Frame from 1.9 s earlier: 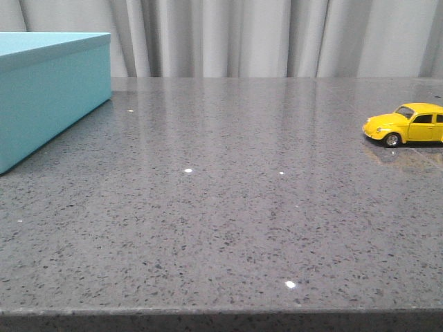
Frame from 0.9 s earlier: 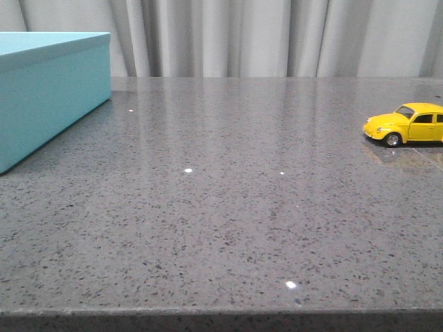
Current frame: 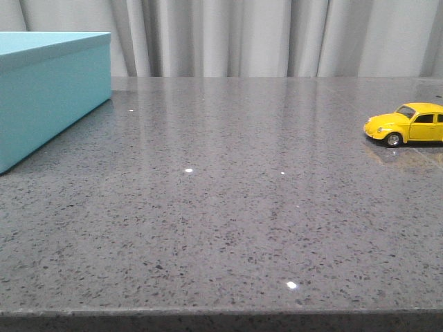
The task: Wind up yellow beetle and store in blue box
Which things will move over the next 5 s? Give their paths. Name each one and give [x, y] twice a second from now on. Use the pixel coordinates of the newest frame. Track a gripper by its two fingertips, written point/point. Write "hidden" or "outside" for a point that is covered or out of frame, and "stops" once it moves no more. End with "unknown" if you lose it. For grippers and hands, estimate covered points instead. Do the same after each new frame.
yellow toy beetle car: [411, 125] [411, 125] [411, 125] [411, 125] [416, 126] [425, 127] [432, 127] [415, 127] [323, 127] [192, 130] [136, 131]
robot's right gripper: outside outside [427, 22]/outside [395, 80]/[438, 84] [391, 96]/[433, 99] [389, 104]/[431, 106] outside outside outside stops

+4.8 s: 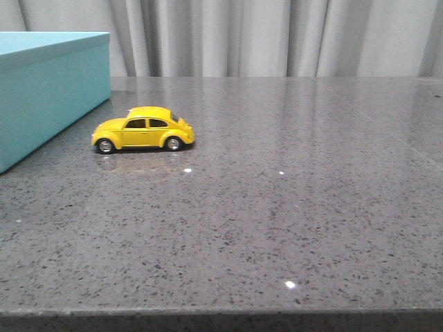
yellow toy beetle car: [143, 131] [133, 131] [133, 131] [133, 131] [133, 131] [135, 126] [139, 97] [147, 5] hidden [15, 50] hidden
robot's left gripper: outside outside [110, 38]/[118, 58] [130, 78]/[133, 100] [144, 96]/[145, 119] [142, 120]/[142, 140] [148, 92]/[149, 106] outside outside outside/[7, 77] outside/[6, 100]

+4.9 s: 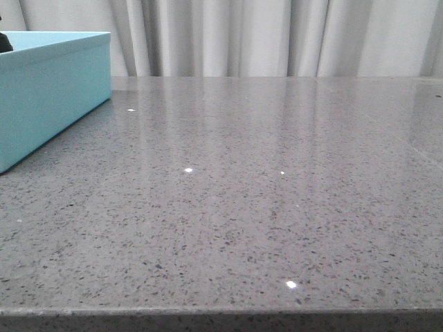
robot's left gripper: outside/[5, 100] outside/[7, 99] outside outside stops

